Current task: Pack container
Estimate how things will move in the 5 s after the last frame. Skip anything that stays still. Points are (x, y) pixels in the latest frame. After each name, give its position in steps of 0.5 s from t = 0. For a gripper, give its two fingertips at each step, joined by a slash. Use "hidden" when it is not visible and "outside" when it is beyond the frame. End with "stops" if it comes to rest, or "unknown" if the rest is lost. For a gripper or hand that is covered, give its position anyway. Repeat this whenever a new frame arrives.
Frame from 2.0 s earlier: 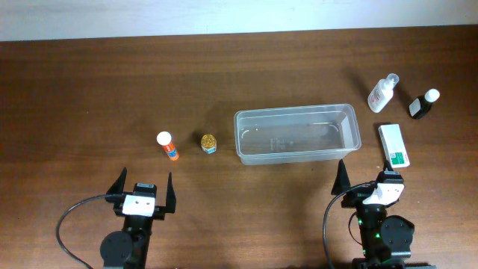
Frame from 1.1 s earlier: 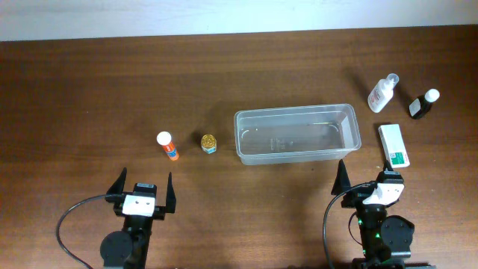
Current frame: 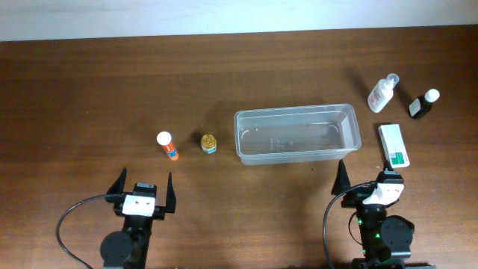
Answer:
robot's right gripper: (342, 161)/(380, 162) (342, 161)/(380, 162) (342, 161)/(380, 162) (339, 162)/(377, 161) (338, 158)/(380, 148) (368, 99)/(414, 99) (378, 56)/(424, 53) (375, 76)/(411, 73) (367, 87)/(400, 84) (372, 92)/(402, 90) (375, 89)/(397, 87)

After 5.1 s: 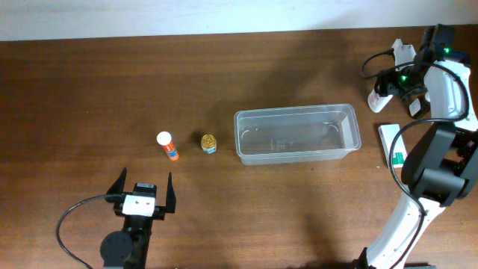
white spray bottle: (382, 93) (383, 94) (383, 95) (386, 89) (362, 91) (358, 91) (358, 91) (359, 91) (362, 90) (364, 90) (371, 77)
robot's right gripper: (376, 88)/(395, 87) (379, 87)/(388, 86) (380, 88)/(387, 88) (392, 74)/(401, 75) (399, 64)/(410, 66) (380, 60)/(402, 63) (354, 81)/(376, 81) (348, 94)/(368, 91) (351, 96)/(365, 92) (352, 99)/(365, 96) (363, 80)/(378, 79)

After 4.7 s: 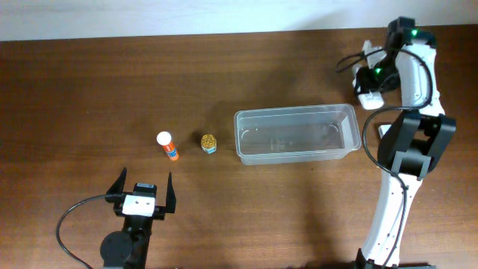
white spray bottle: (367, 88) (373, 67) (363, 67) (308, 130) (279, 164) (279, 164) (278, 164) (277, 164) (276, 163) (275, 157) (274, 150)
clear plastic container: (297, 134) (297, 134) (297, 136) (298, 143) (299, 147) (299, 147) (299, 147) (297, 147) (296, 147) (296, 142) (296, 137)
robot's right gripper: (357, 91)/(370, 89) (366, 68)/(381, 69) (356, 74)/(366, 72) (333, 109)/(342, 107) (338, 101)/(359, 97) (378, 110)/(399, 114) (353, 128)/(366, 129) (341, 138)/(353, 137) (347, 137)/(348, 137) (348, 137)/(348, 137) (348, 133)/(349, 133)

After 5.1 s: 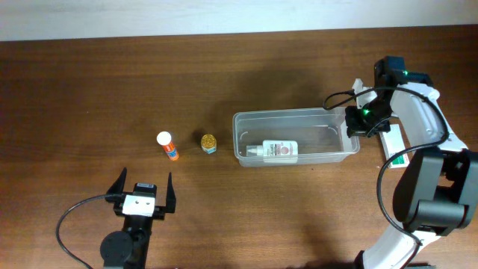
white medicine box: (394, 146) (394, 146) (394, 146) (394, 146) (394, 146) (394, 146) (393, 147) (399, 125) (392, 102) (355, 102) (332, 101)
robot's right gripper: (348, 133)/(349, 133) (350, 121)/(367, 121) (391, 127)/(414, 132) (395, 126)/(424, 129) (383, 145)/(415, 142) (375, 154)/(406, 152) (383, 152)/(397, 150) (391, 135)/(402, 136) (375, 107)/(386, 108) (328, 109)/(338, 108) (326, 110)/(337, 108)

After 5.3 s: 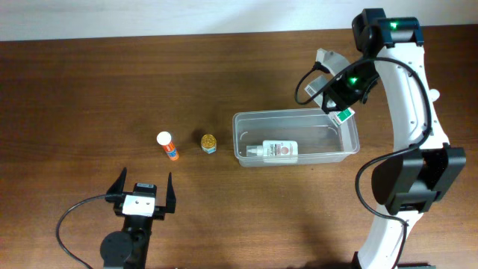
white medicine box: (329, 100) (320, 122) (316, 137) stops
dark bottle with white cap: (423, 105) (423, 105) (423, 105) (423, 105) (423, 105) (423, 105) (423, 105) (423, 104) (423, 97) (417, 92) (386, 110)
robot's right gripper: (324, 109)/(332, 103) (323, 104)/(328, 93) (322, 97)/(327, 87) (361, 75)/(379, 69) (400, 80)/(429, 79) (423, 88)/(451, 89) (413, 96)/(437, 95) (418, 97)/(429, 97) (419, 101)/(423, 101) (428, 78)/(432, 79) (403, 62)/(408, 62)

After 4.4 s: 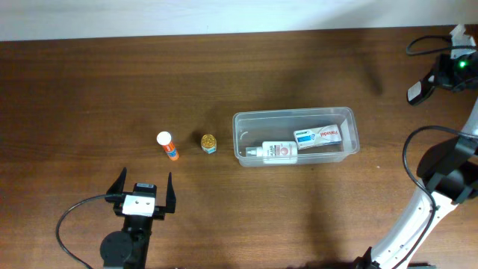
dark bottle with white cap: (423, 89) (392, 106) (361, 124) (343, 133) (344, 129) (340, 135) (340, 135) (338, 141) stops
robot's right gripper: (425, 81)/(430, 82) (416, 60)/(421, 61) (363, 98)/(368, 98) (338, 115)/(343, 114) (341, 121)/(346, 120) (336, 127)/(340, 126) (336, 126)/(341, 125) (334, 136)/(340, 135) (331, 133)/(342, 131) (334, 98)/(370, 94) (409, 103)/(447, 118)

